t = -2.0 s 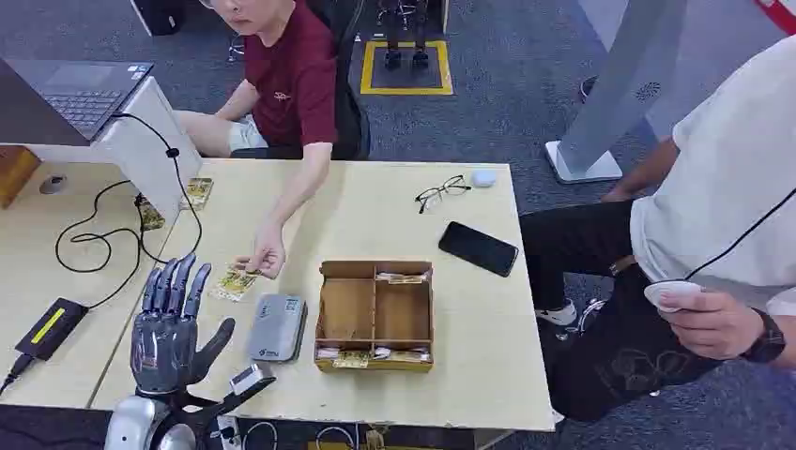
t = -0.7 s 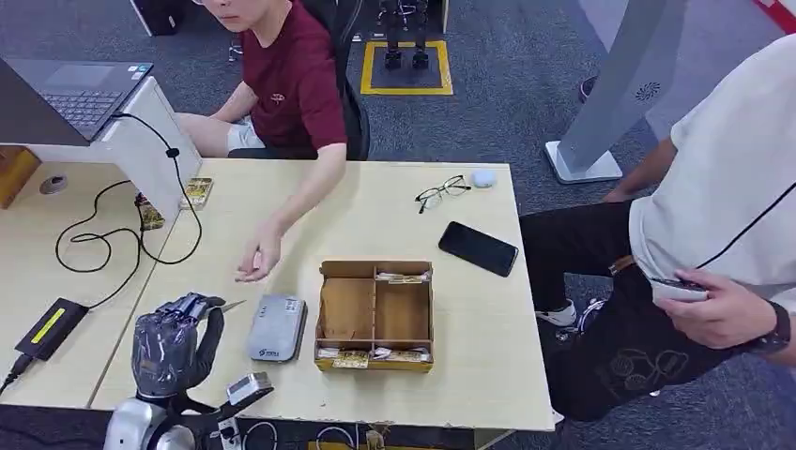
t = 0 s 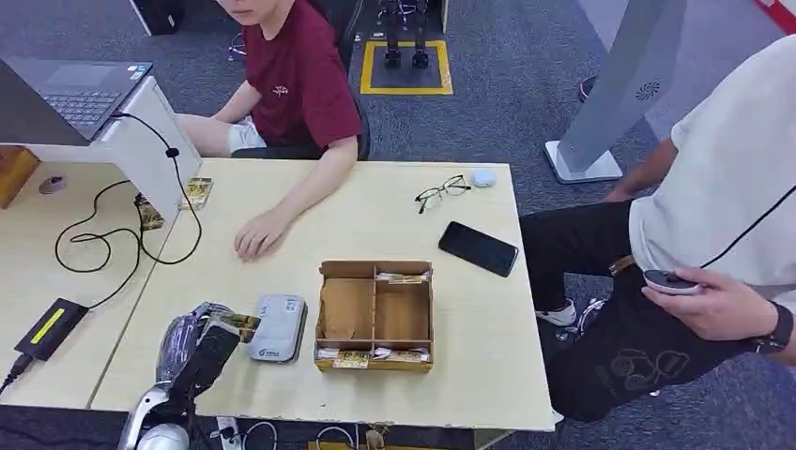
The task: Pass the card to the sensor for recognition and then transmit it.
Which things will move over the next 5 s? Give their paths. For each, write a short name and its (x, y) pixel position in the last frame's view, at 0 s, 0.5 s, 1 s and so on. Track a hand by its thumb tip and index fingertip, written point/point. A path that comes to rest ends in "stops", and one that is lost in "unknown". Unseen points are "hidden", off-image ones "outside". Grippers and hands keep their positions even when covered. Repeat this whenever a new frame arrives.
gold patterned card: (236, 323) (251, 321) (265, 318) (280, 316) (275, 318) (271, 320) (266, 322) (261, 322) (249, 327) (260, 319) (237, 279)
white handheld controller: (673, 282) (658, 276) (642, 269) (627, 262) (620, 270) (613, 277) (606, 285) (597, 295) (607, 281) (613, 250) (590, 248)
robot hand: (233, 327)/(233, 313) (245, 324)/(245, 308) (257, 321)/(257, 303) (269, 318)/(270, 298) (265, 320)/(267, 301) (261, 322)/(265, 304) (257, 323)/(262, 307) (252, 324)/(257, 307) (246, 328)/(254, 312) (252, 323)/(252, 305) (231, 276)/(235, 267)
hand of person in red shirt: (236, 241)/(240, 254) (244, 251)/(251, 266) (252, 261)/(262, 279) (260, 271)/(274, 292) (262, 259)/(272, 281) (264, 248)/(271, 269) (266, 236)/(270, 257) (264, 239)/(269, 252) (260, 250)/(270, 256) (262, 245)/(269, 251) (262, 236)/(270, 248)
hand of person in white shirt: (675, 271)/(642, 290) (660, 264)/(628, 283) (644, 257)/(614, 277) (628, 250)/(601, 271) (620, 257)/(595, 279) (612, 264)/(589, 287) (604, 271)/(583, 295) (593, 282)/(577, 307) (608, 269)/(583, 293) (604, 235)/(588, 257) (592, 235)/(571, 252)

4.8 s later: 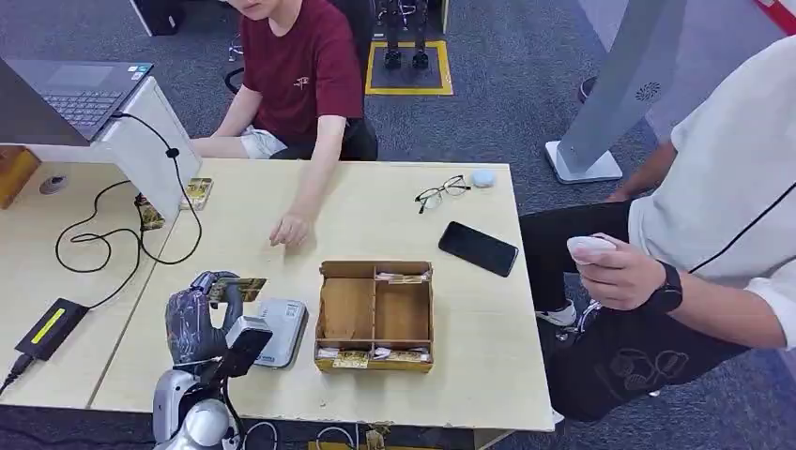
gold patterned card: (239, 290) (235, 262) (227, 253) (226, 218) (213, 190) (200, 188) (195, 192) stops
white handheld controller: (593, 250) (586, 246) (606, 247) (705, 233) (748, 225) (711, 224) (673, 218) (650, 208) (632, 211) stops
robot hand: (233, 286)/(236, 276) (229, 262)/(234, 254) (232, 264)/(213, 230) (247, 273)/(201, 224) (280, 344)/(241, 278) (311, 397)/(301, 333) (335, 407)/(352, 358) (354, 393)/(388, 348) (362, 379)/(385, 336) (356, 371)/(372, 345) (351, 365)/(363, 353)
hand of person in red shirt: (271, 237)/(274, 245) (247, 235)/(265, 254) (251, 240)/(254, 250) (247, 212)/(245, 218) (225, 180)/(226, 189) (207, 171)/(211, 184) (197, 173)/(201, 190) (188, 187)/(183, 207) stops
hand of person in white shirt: (593, 236)/(573, 254) (590, 232)/(567, 249) (605, 233)/(580, 250) (708, 223)/(673, 229) (757, 219)/(718, 217) (717, 214)/(685, 213) (674, 204)/(650, 204) (654, 198)/(630, 198) (636, 204)/(611, 207) (639, 206)/(614, 210) (644, 204)/(618, 208)

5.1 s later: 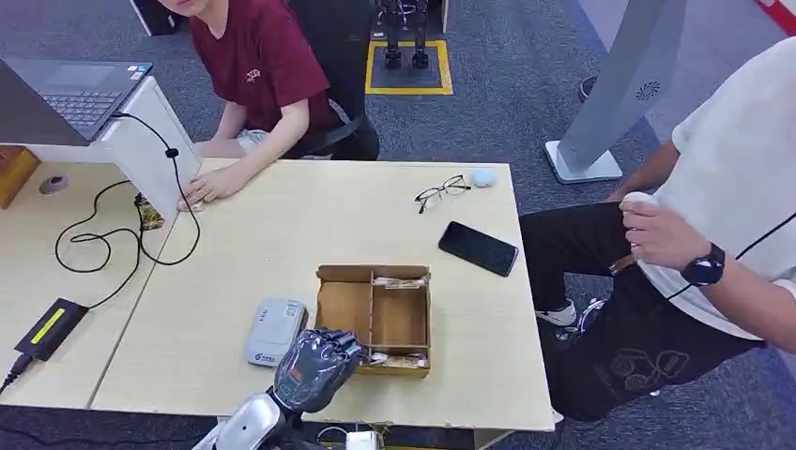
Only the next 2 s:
gold patterned card: (350, 360) (342, 342) (314, 272) (285, 227) (269, 217)
white handheld controller: (641, 206) (672, 160) (612, 175) (588, 188) (589, 194)
robot hand: (351, 365)/(364, 354) (343, 346)/(355, 333) (316, 274)/(326, 263) (289, 230)/(296, 219) (273, 220)/(278, 210)
hand of person in red shirt: (188, 186)/(180, 203) (192, 185)/(185, 199) (216, 176)/(211, 186) (245, 187)/(260, 205) (268, 209)/(279, 228)
hand of person in white shirt: (647, 201)/(621, 204) (679, 153)/(651, 158) (623, 171)/(592, 177) (601, 184)/(568, 191) (601, 190)/(570, 196)

